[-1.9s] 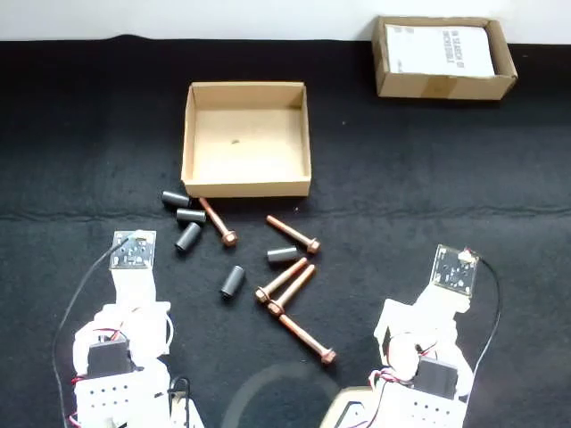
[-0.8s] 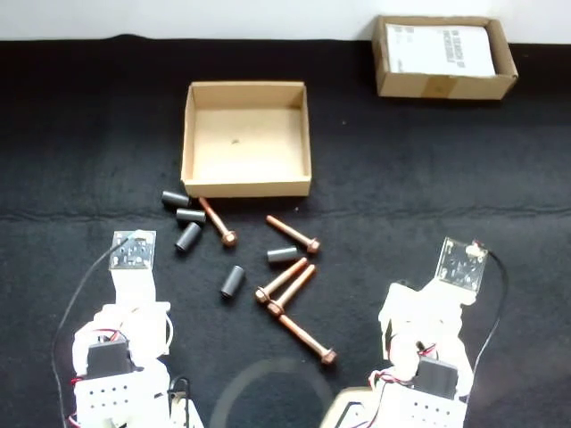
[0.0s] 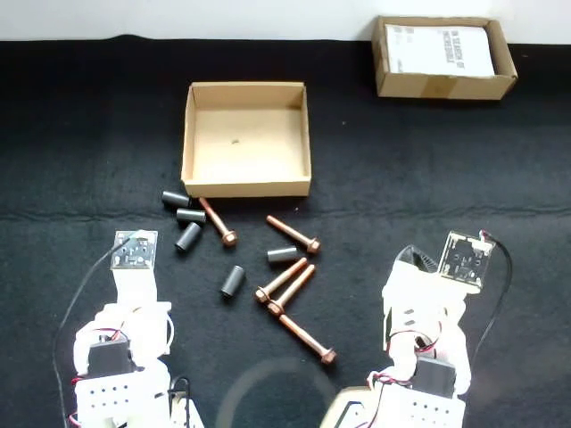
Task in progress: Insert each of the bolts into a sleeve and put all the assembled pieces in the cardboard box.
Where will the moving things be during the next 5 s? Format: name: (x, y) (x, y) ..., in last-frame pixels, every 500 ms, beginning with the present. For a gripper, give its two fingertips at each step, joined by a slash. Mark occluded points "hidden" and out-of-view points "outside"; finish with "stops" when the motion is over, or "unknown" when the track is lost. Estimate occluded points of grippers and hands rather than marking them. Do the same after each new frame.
left gripper: (137, 314)/(146, 314) (137, 314)/(146, 314) (137, 314)/(146, 314) (120, 283)/(131, 282) (113, 266)/(133, 268) (122, 276)/(163, 281) (122, 287)/(180, 290) (109, 295)/(165, 291) (100, 307)/(155, 299) (100, 312)/(153, 304) (100, 312)/(153, 304)
right gripper: (404, 249)/(412, 246) (407, 265)/(415, 262) (416, 276)/(425, 273) (410, 276)/(420, 274) (392, 271)/(404, 269) (346, 264)/(361, 260) (287, 274)/(308, 268) (240, 291)/(266, 289) (218, 286)/(248, 288) (216, 277)/(246, 282) (221, 278)/(244, 284)

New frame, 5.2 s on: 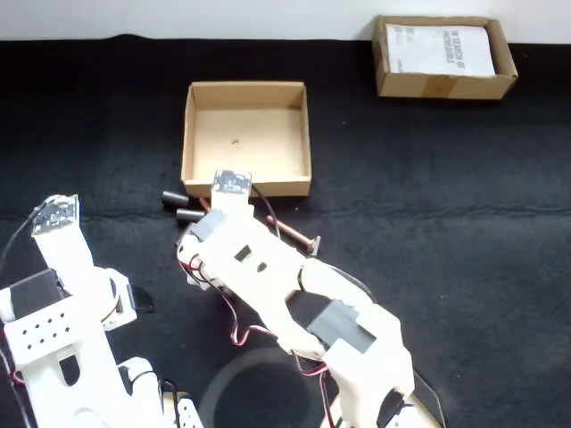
black cylindrical sleeve: (233, 281) hidden hidden hidden (413, 280) (455, 292) (496, 303) hidden hidden hidden hidden
left gripper: (100, 312)/(153, 304) (106, 307)/(159, 301) (111, 303)/(165, 298) (117, 298)/(170, 295) (181, 300)/(222, 329) (222, 310)/(223, 357) (259, 310)/(229, 358) (304, 302)/(278, 344) (327, 309)/(306, 348) (333, 328)/(317, 361) (328, 323)/(318, 348)
right gripper: (224, 279)/(242, 285) (254, 254)/(273, 259) (283, 230)/(305, 233) (313, 205)/(336, 207) (373, 270)/(400, 271) (438, 292)/(464, 299) (498, 309)/(519, 322) (524, 322)/(541, 338) outside outside outside

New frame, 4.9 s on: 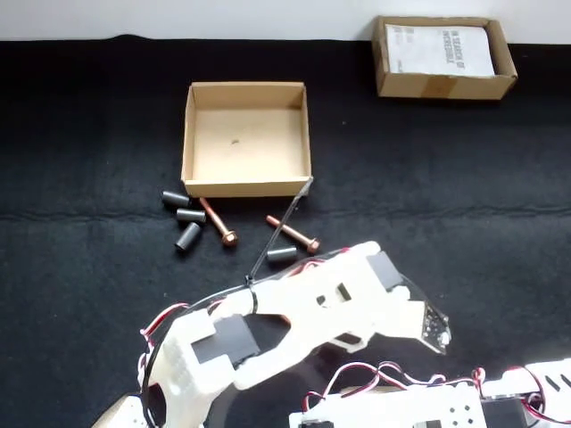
black cylindrical sleeve: hidden hidden hidden hidden hidden hidden hidden (429, 267) (352, 265) (325, 243) (315, 221)
copper flange bolt: (311, 330) hidden (326, 311) (326, 311) hidden hidden hidden hidden (310, 183) hidden hidden
left gripper: (327, 325)/(316, 352) (328, 316)/(326, 329) (327, 268)/(327, 282) (327, 276)/(328, 309) (325, 292)/(325, 325) (322, 301)/(322, 329) (327, 305)/(327, 315) (320, 220)/(327, 227) (286, 177)/(296, 183) (253, 190)/(267, 194) (251, 191)/(269, 194)
right gripper: outside outside outside (562, 287)/(569, 299) (562, 287)/(569, 299) (562, 287)/(569, 299) (555, 282)/(569, 292) (413, 265)/(438, 271) (341, 271)/(362, 264) (314, 250)/(336, 244) (303, 225)/(325, 220)

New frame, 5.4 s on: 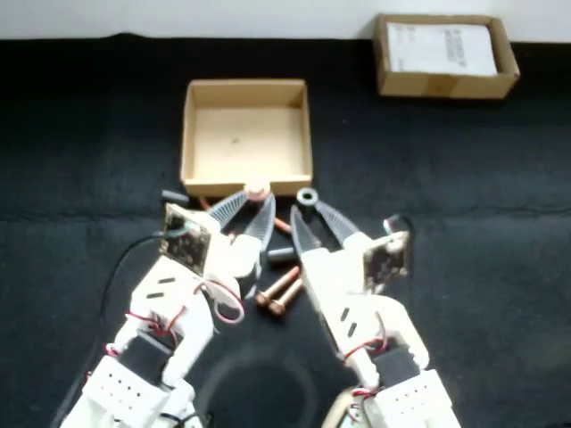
black cylindrical sleeve: (307, 202) hidden hidden hidden hidden hidden hidden (297, 214) (314, 214) (325, 198) (313, 156)
copper flange bolt: (257, 200) (269, 185) (282, 170) (285, 162) (285, 165) (285, 173) (287, 186) (295, 206) (314, 211) (325, 194) (313, 156)
left gripper: (249, 192)/(270, 193) (262, 178)/(282, 180) (276, 165)/(293, 167) (279, 157)/(297, 160) (279, 160)/(297, 164) (280, 170)/(296, 174) (279, 183)/(300, 191) (279, 202)/(326, 226) (208, 209)/(268, 223) (148, 225)/(172, 228) (134, 243)/(145, 243)
right gripper: (294, 206)/(317, 202) (287, 211)/(310, 204) (280, 216)/(303, 207) (277, 217)/(299, 208) (277, 217)/(298, 207) (277, 217)/(298, 208) (278, 217)/(300, 208) (282, 212)/(307, 206) (300, 212)/(324, 209) (311, 194)/(336, 191) (299, 158)/(324, 154)

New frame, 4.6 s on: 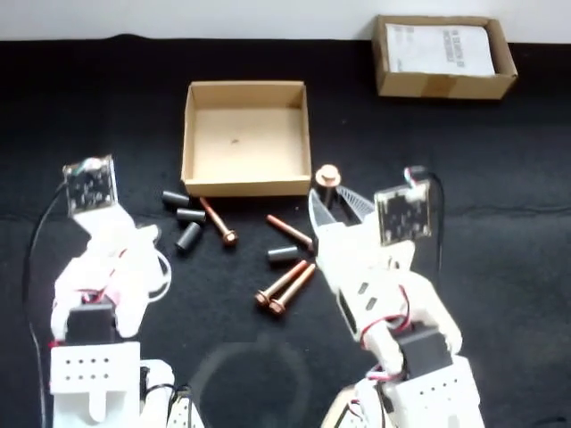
black cylindrical sleeve: (327, 193) (310, 147) hidden hidden hidden hidden (298, 146) stops
copper flange bolt: (327, 190) (310, 147) (291, 132) (283, 150) hidden hidden (298, 152) stops
left gripper: (137, 228)/(152, 230) (133, 247)/(144, 246) (133, 247)/(144, 246) (133, 247)/(144, 246) (133, 247)/(144, 246) (134, 250)/(145, 249) (136, 256)/(147, 255) (136, 256)/(147, 255) (136, 256)/(147, 255) (132, 277)/(143, 274) (132, 281)/(143, 276)
right gripper: (312, 190)/(338, 186) (296, 150)/(320, 145) (281, 134)/(302, 129) (274, 144)/(293, 141) (279, 155)/(301, 150) (286, 145)/(312, 140) (309, 126)/(333, 122) (352, 103)/(377, 99) (376, 230)/(397, 227) (383, 262)/(402, 267) (330, 317)/(350, 307)

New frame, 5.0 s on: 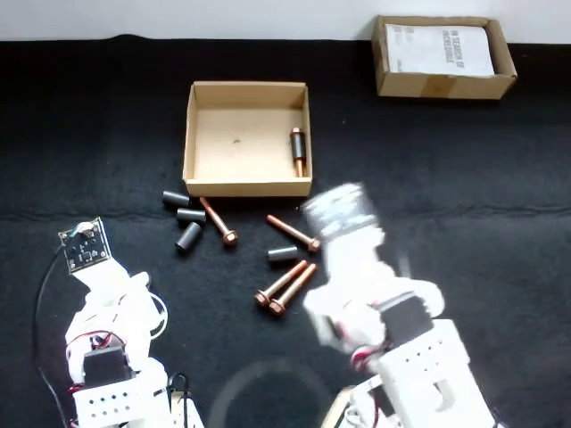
black cylindrical sleeve: (282, 255) (282, 255) hidden hidden hidden hidden hidden hidden hidden hidden (336, 310)
left gripper: (132, 281)/(143, 276) (132, 281)/(143, 276) (132, 281)/(143, 276) (132, 281)/(143, 276) (132, 281)/(143, 276) (132, 281)/(143, 276) (132, 281)/(143, 276) (132, 281)/(143, 276) (132, 281)/(143, 276) (144, 277)/(155, 273) (172, 265)/(182, 265)
right gripper: (330, 317)/(350, 307) (332, 371)/(332, 346) (310, 324)/(310, 297) (287, 277)/(289, 249) (284, 261)/(281, 232) (287, 265)/(282, 236) (284, 268)/(280, 244) (283, 263)/(281, 247) (286, 212)/(285, 196) (299, 203)/(308, 188) (327, 298)/(341, 282)

